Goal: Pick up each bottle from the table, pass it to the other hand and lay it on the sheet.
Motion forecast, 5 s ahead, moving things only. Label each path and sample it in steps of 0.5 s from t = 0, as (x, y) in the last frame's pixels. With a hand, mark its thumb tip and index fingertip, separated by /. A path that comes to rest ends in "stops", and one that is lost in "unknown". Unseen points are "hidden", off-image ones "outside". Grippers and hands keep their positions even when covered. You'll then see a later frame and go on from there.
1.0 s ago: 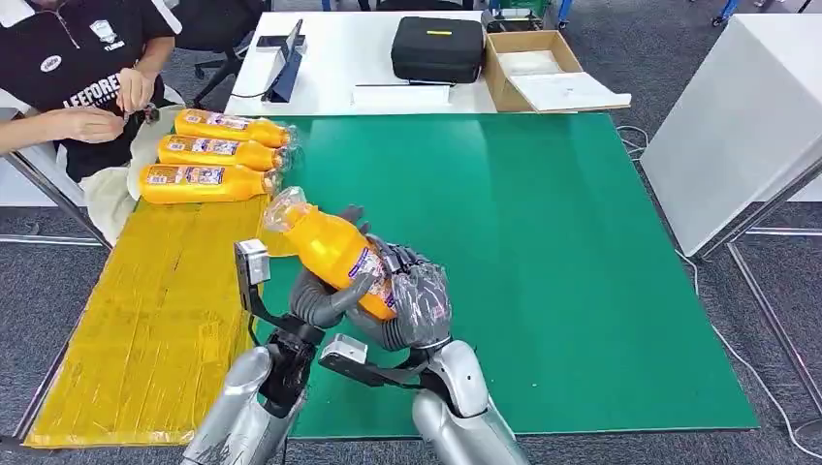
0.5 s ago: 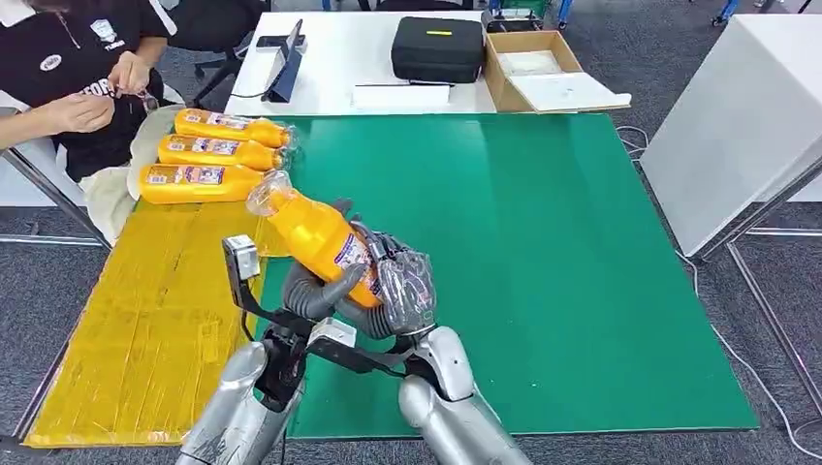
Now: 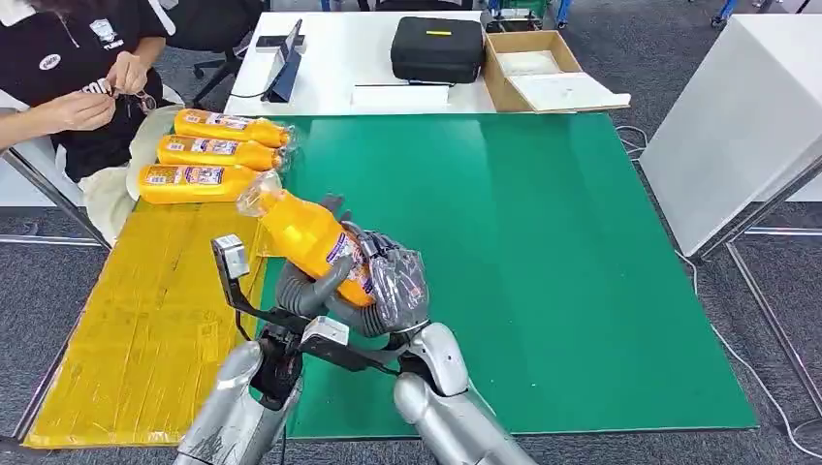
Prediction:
orange juice bottle: (313, 243) (309, 238) (305, 237) (304, 241) (261, 236) (179, 231) (163, 239) (236, 282) (247, 308) stops
left robot hand: (348, 261)/(337, 198) (343, 255)/(332, 201) (337, 250)/(326, 204) (330, 247)/(319, 203) (284, 232)/(261, 202) (221, 227)/(134, 224) (184, 261)/(168, 191) (253, 297)/(262, 244) (266, 321)/(281, 277) (268, 324)/(276, 276) (270, 323)/(269, 268)
right robot hand: (320, 292)/(343, 222) (316, 288)/(338, 218) (313, 288)/(335, 213) (312, 297)/(351, 210) (365, 312)/(435, 215) (433, 371)/(539, 272) (456, 373)/(575, 275) (473, 369)/(594, 273) (473, 370)/(592, 273) (472, 370)/(587, 275) (470, 369)/(582, 277)
human hand on the left: (107, 95)/(114, 100) (108, 100)/(116, 105) (115, 105)/(123, 111) (104, 31)/(114, 37) (117, 95)/(127, 101) (123, 94)/(134, 99) (118, 91)/(128, 96) (111, 91)/(121, 96) (116, 93)/(127, 99) (125, 97)/(136, 104) (134, 102)/(146, 108)
human hand on the right: (112, 86)/(119, 91) (113, 89)/(121, 95) (120, 88)/(131, 95) (132, 77)/(143, 85) (127, 72)/(137, 80) (113, 76)/(122, 82) (107, 76)/(116, 81) (103, 77)/(112, 82) (114, 79)/(122, 86) (144, 59)/(152, 66) (177, 33)/(187, 39)

